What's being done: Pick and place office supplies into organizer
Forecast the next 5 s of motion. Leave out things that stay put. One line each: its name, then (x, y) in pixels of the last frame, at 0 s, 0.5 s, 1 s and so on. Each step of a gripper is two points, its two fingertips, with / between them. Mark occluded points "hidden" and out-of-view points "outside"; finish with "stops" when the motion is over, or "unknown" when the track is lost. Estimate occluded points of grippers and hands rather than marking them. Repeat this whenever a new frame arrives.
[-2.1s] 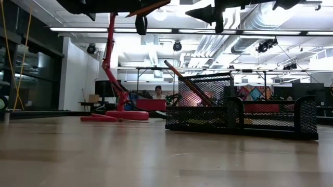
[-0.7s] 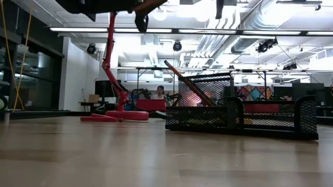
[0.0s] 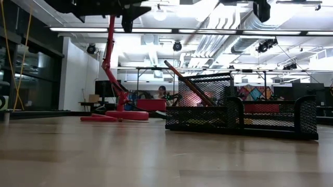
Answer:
orange pencil: (206, 19) (216, 47) (212, 72) (200, 86) (194, 90) stops
red-handled scissors: (111, 119) (111, 119) (111, 119) (111, 119) (111, 119) (111, 119) (111, 119) (111, 119) (110, 119) (112, 118) (118, 113)
robot's left gripper: (151, 2)/outside (150, 13)/(149, 4) (150, 13)/(149, 4) (145, 30)/(143, 23) (129, 58)/(127, 55) (106, 81)/(102, 82) (99, 103)/(92, 104) (98, 109)/(90, 110) (98, 115)/(89, 117) (93, 119)/(92, 119) (102, 112)/(101, 112)
robot's right gripper: outside (218, 14)/(218, 14) (209, 38)/(209, 39) (199, 27)/(203, 32) (206, 15)/(208, 19) (213, 20)/(215, 25) (213, 20)/(215, 24) (212, 18)/(214, 22) stops

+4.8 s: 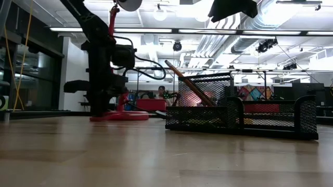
red-handled scissors: (117, 116) (121, 109) (121, 93) (123, 69) (124, 35) (119, 23) (127, 18) (143, 18) (151, 18) (164, 22) (178, 26)
robot's left gripper: (101, 115)/(100, 115) (104, 107)/(104, 107) (103, 96)/(102, 96) (116, 71)/(115, 70) (105, 47)/(104, 47) (107, 31)/(106, 31) (113, 35)/(112, 35) (132, 32)/(131, 32) (142, 33)/(141, 33) (155, 27)/(154, 27) (160, 20)/(155, 18)
robot's right gripper: (210, 17)/(213, 21) (211, 16)/(214, 21) (208, 18)/(210, 24) (204, 18)/(207, 24) (197, 8)/(199, 16) (183, 8)/(186, 23) (159, 9)/(161, 32) (154, 7)/(156, 31) (153, 6)/(155, 31) (156, 11)/(158, 26) (162, 23)/(162, 24)

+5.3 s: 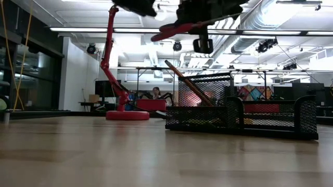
orange pencil: (194, 90) (194, 90) (194, 90) (194, 90) (194, 90) (195, 89) (197, 86) (200, 84) (200, 84) (201, 84) (202, 79)
red-handled scissors: (186, 29) (191, 32) (194, 38) (195, 49) (186, 68) (179, 77) (175, 75) (179, 72) (180, 72) (181, 71) (191, 72)
black mesh organizer: (239, 110) (239, 110) (239, 110) (239, 110) (240, 110) (241, 110) (244, 110) (248, 110) stops
robot's left gripper: (156, 10)/(152, 8) (143, 4)/(141, 1) outside (137, 0)/outside (135, 4)/(134, 0) (136, 4)/(134, 0) (135, 4)/(134, 1) (136, 4)/(135, 1) (127, 52)/(125, 49) (153, 56)/(152, 55) (169, 30)/(169, 30)
robot's right gripper: (175, 27)/(175, 27) (178, 27)/(178, 27) (189, 23)/(189, 23) (191, 36)/(191, 37) (177, 62)/(177, 62) (175, 69)/(180, 75) (178, 76)/(183, 82) (187, 86)/(190, 90) (187, 87)/(190, 91) (187, 87)/(190, 91) (183, 67)/(188, 72)

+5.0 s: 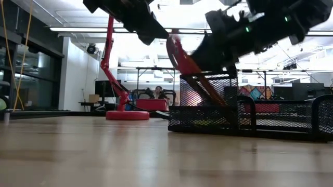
orange pencil: (202, 79) (205, 80) (205, 80) (205, 80) (204, 80) (197, 80) (191, 80) (174, 81) (159, 81) stops
red-handled scissors: (191, 72) (193, 75) (193, 75) (193, 75) (191, 75) (186, 76) (180, 76) (163, 76) (146, 76) stops
black mesh organizer: (250, 110) (250, 110) (250, 110) (250, 110) (248, 110) (238, 110) (228, 110) (204, 109) (185, 108) stops
robot's left gripper: (169, 30)/(169, 30) (174, 25)/(173, 25) outside outside outside outside outside outside outside outside outside
robot's right gripper: (183, 67)/(188, 72) (198, 34)/(202, 40) (250, 50)/(256, 58) (296, 69)/(308, 76) (329, 99)/(330, 100) outside (314, 138)/(314, 138) (260, 128)/(260, 128) (235, 122)/(235, 122) (240, 104)/(247, 106) (224, 84)/(236, 95)

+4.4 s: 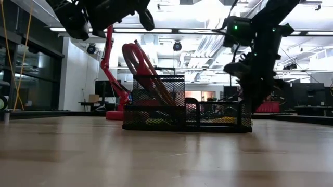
yellow sticky note pad: (231, 121) (231, 121) (231, 121) (231, 121) (231, 121) (231, 121) (225, 121) (209, 120) (208, 120) (208, 120) (212, 118)
robot's left gripper: outside outside outside (162, 30)/(162, 30) (159, 30)/(159, 29) (159, 28)/(159, 28) (159, 29)/(159, 28) (159, 28)/(159, 28) (158, 30)/(158, 30) (158, 34)/(158, 34) (158, 34)/(158, 34)
robot's right gripper: (247, 111)/(251, 112) (228, 87)/(240, 96) (243, 98)/(255, 112) (247, 107)/(261, 120) (234, 112)/(247, 122) (224, 119)/(238, 129) (233, 128)/(235, 129) (213, 114)/(213, 114) (203, 101)/(203, 102) (202, 113)/(202, 113) (198, 128)/(198, 128)

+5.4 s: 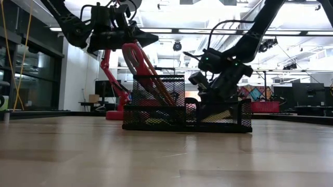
yellow sticky note pad: (215, 117) (216, 120) (216, 120) (216, 120) (216, 120) (209, 120) (190, 120) (171, 119) (163, 119) stops
robot's left gripper: (158, 34)/(158, 33) (158, 34)/(158, 33) (158, 34)/(158, 33) (158, 35)/(158, 35) (158, 35)/(158, 35) (157, 38)/(157, 37) (157, 41)/(157, 41) (150, 63)/(150, 63) (145, 81)/(145, 81) (144, 92)/(144, 92) (149, 107)/(149, 107)
robot's right gripper: (200, 124)/(200, 124) (203, 99)/(203, 99) (219, 103)/(230, 110) (221, 109)/(234, 115) (216, 117)/(229, 123) (219, 129)/(220, 129) (199, 114)/(199, 114) (192, 105)/(192, 105) (189, 89)/(189, 89) (188, 85)/(188, 85) (187, 84)/(187, 84)

